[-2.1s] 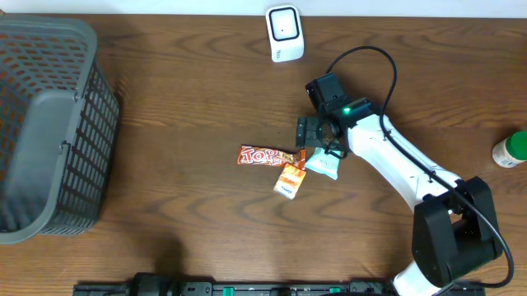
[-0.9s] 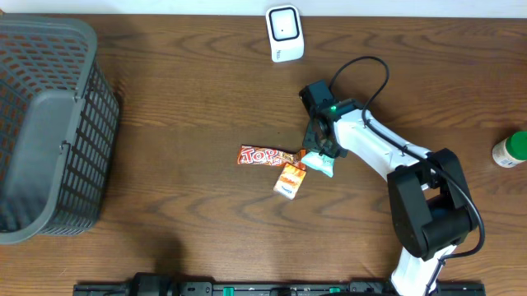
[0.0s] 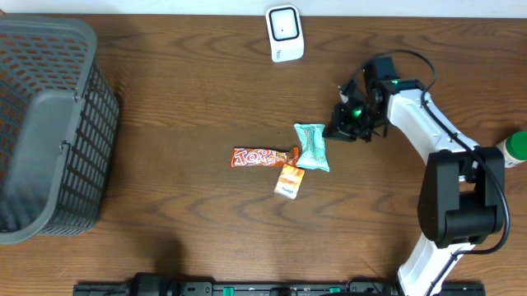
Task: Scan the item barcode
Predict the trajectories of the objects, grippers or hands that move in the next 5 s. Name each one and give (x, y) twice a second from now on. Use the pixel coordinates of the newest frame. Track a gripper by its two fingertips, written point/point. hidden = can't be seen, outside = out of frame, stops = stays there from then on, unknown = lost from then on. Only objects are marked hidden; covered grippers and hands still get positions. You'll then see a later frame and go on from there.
light teal wipes packet: (312, 147) (312, 147) (312, 147) (313, 145) (315, 141) (317, 137) (317, 148) (314, 160) (312, 165) (329, 163) (329, 163)
robot's right gripper: (324, 134)/(325, 135) (310, 146)/(335, 150) (318, 150)/(348, 140) (319, 174)/(350, 149) (310, 170)/(333, 148) (311, 159)/(321, 149) (318, 166)/(318, 166) (316, 172)/(316, 172) (319, 175)/(319, 175) (341, 163)/(362, 174) (351, 145)/(371, 150)

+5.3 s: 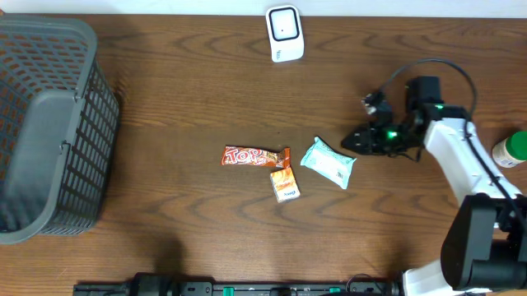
light teal wipes packet: (329, 163) (329, 163) (329, 163) (329, 163) (328, 163) (327, 164) (318, 145) (300, 110) (284, 80) hidden (273, 20)
robot's right gripper: (341, 143)/(349, 144) (328, 152)/(330, 152) (316, 151)/(348, 143) (316, 157)/(344, 142) (319, 164)/(338, 151) (325, 160)/(325, 160) (316, 141)/(316, 141) (303, 87)/(303, 87) (288, 65)/(288, 65) (280, 22)/(280, 22) (275, 16)/(275, 16)

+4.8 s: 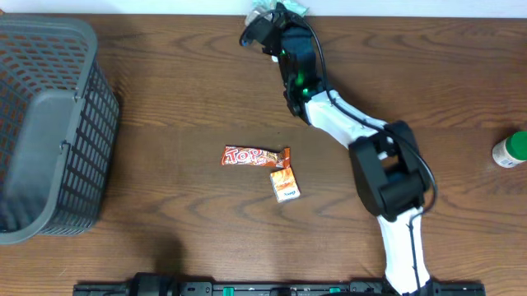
light teal wipes packet: (278, 13) (267, 30) (272, 39) (304, 64) (367, 98) (447, 128) (469, 141) (476, 150) stops
robot's right gripper: (278, 6)/(278, 6) (265, 29)/(265, 29) (268, 38)/(268, 38) (298, 39)/(298, 39) (367, 105)/(367, 105) (455, 119)/(455, 119) (465, 128)/(497, 137) (411, 90)/(443, 102) (331, 133)/(333, 134) (264, 165)/(264, 165) (266, 164)/(266, 164)

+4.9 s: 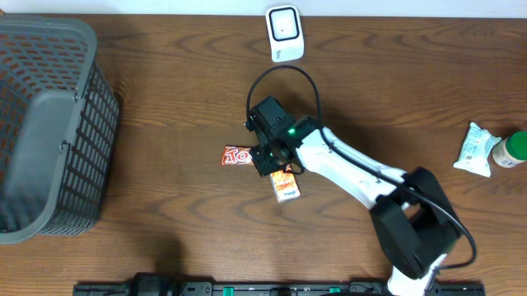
small orange tissue pack: (285, 185) (294, 197) (306, 209) (306, 209) (306, 209) (306, 209) hidden hidden (333, 176) stops
robot's right gripper: (263, 161)/(263, 161) (278, 186)/(278, 186) (309, 206)/(309, 206) (318, 206)/(318, 206) (276, 198)/(276, 198) (264, 210)/(264, 210) (290, 233)/(290, 233) (331, 205)/(331, 205) (352, 179)/(352, 179) (329, 157)/(329, 157) (331, 175)/(331, 175)

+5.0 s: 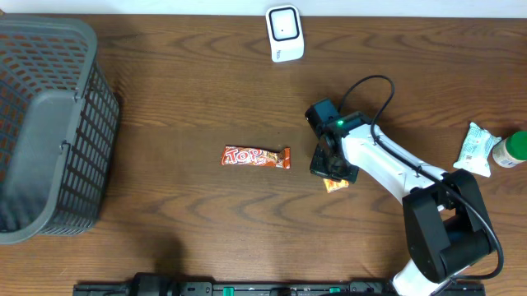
small orange tissue pack: (333, 176) (334, 174) (335, 172) (335, 172) (335, 172) (333, 172) (321, 170) (301, 172) (292, 175) stops
robot's right gripper: (331, 175)/(331, 175) (330, 170)/(330, 170) (330, 166)/(330, 166) (324, 135)/(324, 135) (359, 153)/(359, 153) (356, 170)/(356, 170) (336, 173)/(336, 173) (314, 172)/(314, 172) (303, 175)/(303, 175) (295, 174)/(295, 174) (271, 177)/(271, 177)

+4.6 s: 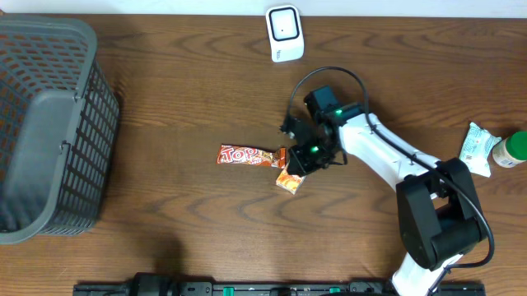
small orange tissue pack: (292, 177) (293, 177) hidden hidden (314, 174) (315, 177) (316, 180) (317, 183) (309, 180) (301, 177) (296, 174)
robot's right gripper: (287, 171)/(287, 171) (272, 177)/(272, 177) (287, 185)/(287, 185) (313, 188)/(318, 187) (286, 173)/(323, 161) (295, 174)/(331, 164) (293, 176)/(327, 166) (304, 184)/(324, 178) (294, 167)/(314, 165) (288, 177)/(307, 180) (283, 173)/(301, 178)

